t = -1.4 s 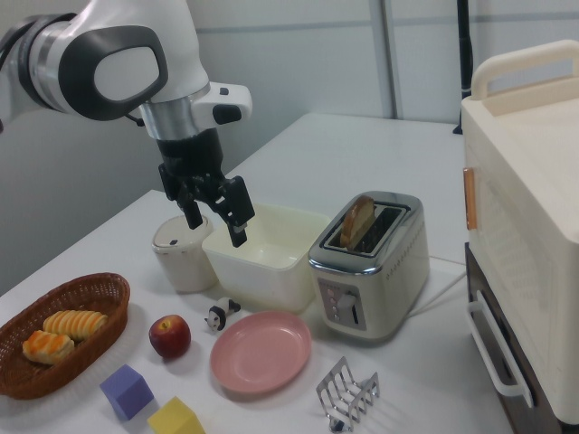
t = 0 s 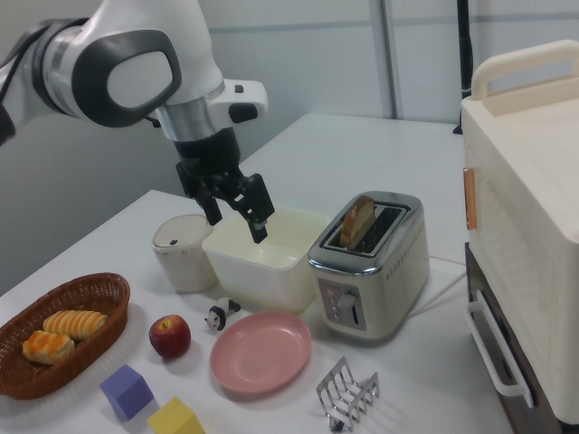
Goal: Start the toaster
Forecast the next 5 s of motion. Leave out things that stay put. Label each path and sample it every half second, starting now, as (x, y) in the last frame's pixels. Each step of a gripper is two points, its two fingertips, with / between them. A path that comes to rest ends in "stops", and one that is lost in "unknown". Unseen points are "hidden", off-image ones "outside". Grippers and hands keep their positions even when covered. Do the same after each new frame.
gripper: (262, 239)/(221, 224) (262, 243)/(244, 236) (266, 248)/(265, 248) (291, 261)/(291, 261) (310, 274)/(310, 274) (327, 287)/(327, 287) (339, 297)/(339, 296) (347, 295)/(347, 294) (340, 290)/(339, 289) stops

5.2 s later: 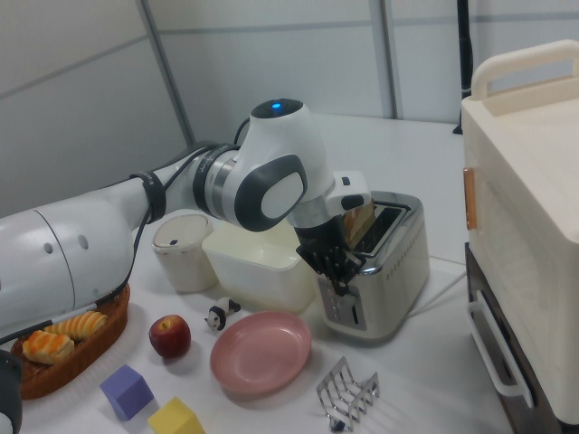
toaster lever: (346, 299) (347, 302) (347, 305) (348, 308) (349, 313) (350, 322) (351, 327) stops
slice of toast: (358, 225) (359, 228) (359, 231) (360, 234) (361, 239) (362, 249) hidden hidden hidden hidden hidden
gripper: (344, 292)/(343, 292) (345, 297)/(345, 297) (345, 300)/(345, 300) (345, 306)/(345, 306) (347, 307)/(346, 307) (349, 321)/(349, 321) (351, 327)/(351, 327) stops

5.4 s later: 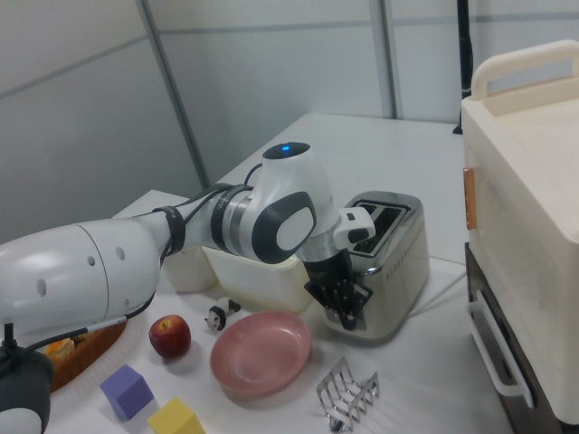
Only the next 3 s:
toaster lever: (352, 329) (348, 311) (347, 304) stops
gripper: (353, 327)/(351, 326) (353, 308)/(348, 307) (329, 282)/(325, 281) (301, 283)/(273, 277) (272, 258)/(232, 251) (273, 259)/(234, 251) (266, 253)/(227, 243)

